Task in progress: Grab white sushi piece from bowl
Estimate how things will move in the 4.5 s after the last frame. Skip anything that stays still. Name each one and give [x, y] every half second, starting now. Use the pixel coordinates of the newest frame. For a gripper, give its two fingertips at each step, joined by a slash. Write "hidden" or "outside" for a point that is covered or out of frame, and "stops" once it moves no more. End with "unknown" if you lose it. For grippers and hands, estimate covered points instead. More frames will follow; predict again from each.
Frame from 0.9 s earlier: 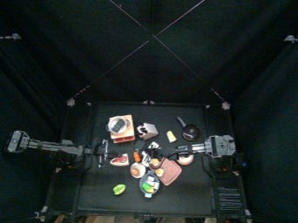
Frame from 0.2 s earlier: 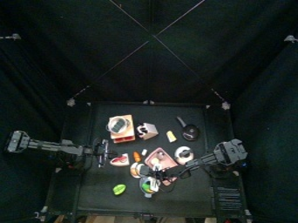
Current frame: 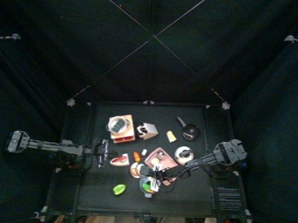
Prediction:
right gripper: [150, 171]/[148, 181] [151, 172]/[149, 182] [152, 173]/[149, 183] [152, 175]/[149, 184] [152, 175]/[149, 184] [152, 176]/[149, 184] stops

